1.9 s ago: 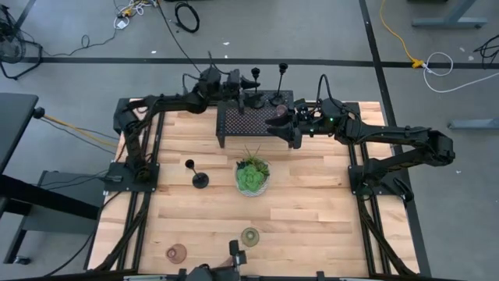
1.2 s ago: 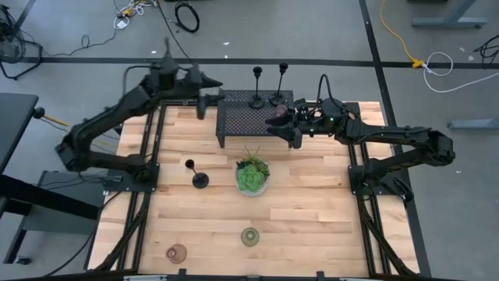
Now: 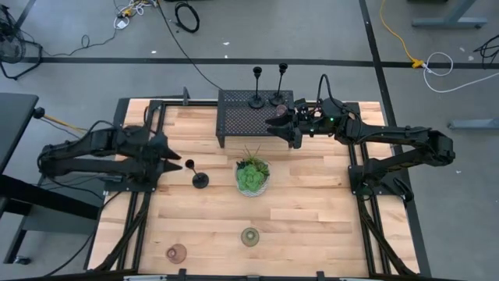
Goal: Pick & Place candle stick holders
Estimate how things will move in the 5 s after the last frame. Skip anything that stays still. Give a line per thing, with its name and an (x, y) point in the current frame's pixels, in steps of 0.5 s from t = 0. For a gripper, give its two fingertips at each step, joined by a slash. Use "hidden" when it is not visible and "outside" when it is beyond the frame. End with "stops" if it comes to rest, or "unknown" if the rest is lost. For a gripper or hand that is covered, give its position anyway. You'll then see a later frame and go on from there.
black metal candlestick holder: (197, 174) (197, 174) (197, 174) (197, 175) (198, 176) (200, 173) (199, 166) (197, 155) (196, 142) (198, 126) (210, 108)
robot's left gripper: (182, 160)/(182, 168) (193, 171)/(193, 179) (195, 165)/(196, 175) (196, 169)/(196, 170) (197, 168)/(197, 168) (198, 166)/(198, 166) (196, 158)/(196, 158) (192, 150)/(192, 150) (191, 135)/(191, 135) (194, 119)/(194, 119) (207, 100)/(207, 100)

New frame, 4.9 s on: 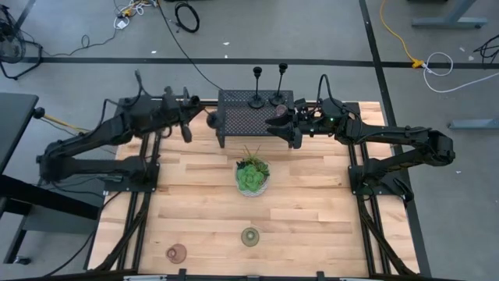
black metal candlestick holder: (207, 112) (221, 94) (228, 86) (233, 87) stops
robot's left gripper: (204, 105)/(204, 105) (217, 86)/(217, 86) (225, 76)/(225, 76) (232, 75)/(232, 75) (231, 77)/(232, 77) (231, 77)/(231, 77) (232, 78)/(233, 79) (232, 77)/(234, 80) (233, 77)/(237, 83) (228, 76)/(233, 82) (214, 99)/(217, 105)

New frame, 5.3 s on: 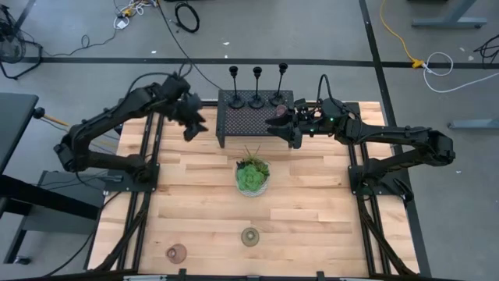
robot's left gripper: (206, 122)/(208, 129) (192, 149)/(193, 157) (177, 171)/(177, 179) (180, 196)/(178, 204) (175, 217)/(174, 226) (174, 235)/(171, 245) (171, 245)/(169, 255) (169, 247)/(168, 257) (168, 249)/(167, 259) (171, 247)/(170, 257) (173, 243)/(172, 253)

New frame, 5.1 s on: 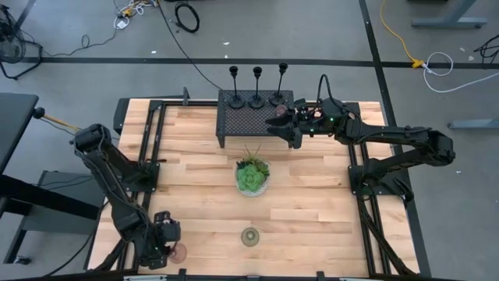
pink glass candle holder: (176, 253) (178, 251) (177, 246) hidden hidden (212, 176) (216, 152) (227, 130) (246, 120) (253, 118) (256, 117)
robot's left gripper: (173, 243)/(172, 253) (176, 245)/(176, 248) (180, 242)/(180, 244) (184, 236)/(184, 237) (196, 215)/(197, 216) (210, 179)/(210, 180) (214, 146)/(215, 147) (222, 124)/(223, 125) (240, 113)/(240, 114) (248, 112)/(248, 113) (249, 111)/(250, 112)

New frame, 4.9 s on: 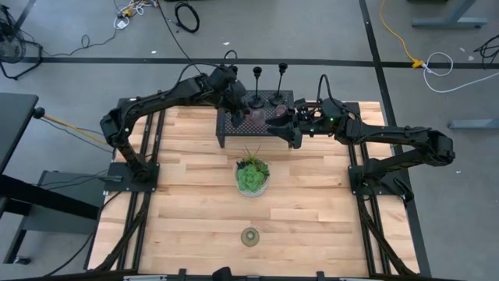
robot's left gripper: (249, 111)/(250, 112) (249, 111)/(250, 112) (250, 110)/(250, 112) (251, 109)/(252, 110) (252, 109)/(253, 111) (251, 106)/(254, 111) (251, 104)/(253, 109) (241, 115)/(243, 120) (241, 148)/(241, 154) (239, 178)/(238, 184) (236, 204)/(234, 211)

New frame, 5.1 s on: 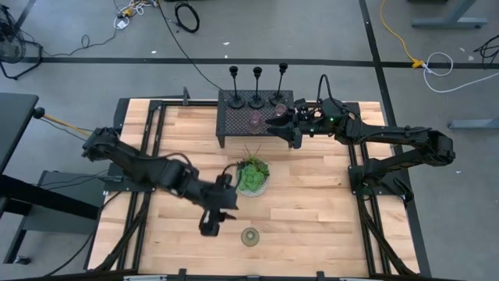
green glass candle holder: (249, 237) (249, 237) (249, 237) (249, 237) (252, 237) (254, 237) (255, 236) (244, 233) (239, 229) (226, 207) (232, 183)
robot's left gripper: (237, 209)/(235, 217) (239, 242)/(236, 249) (245, 236)/(242, 243) (251, 242)/(248, 249) (253, 240)/(250, 246) (255, 237)/(253, 241) (253, 236)/(253, 237) (243, 232)/(243, 232) (237, 226)/(237, 226) (226, 206)/(226, 207) (225, 172)/(225, 172)

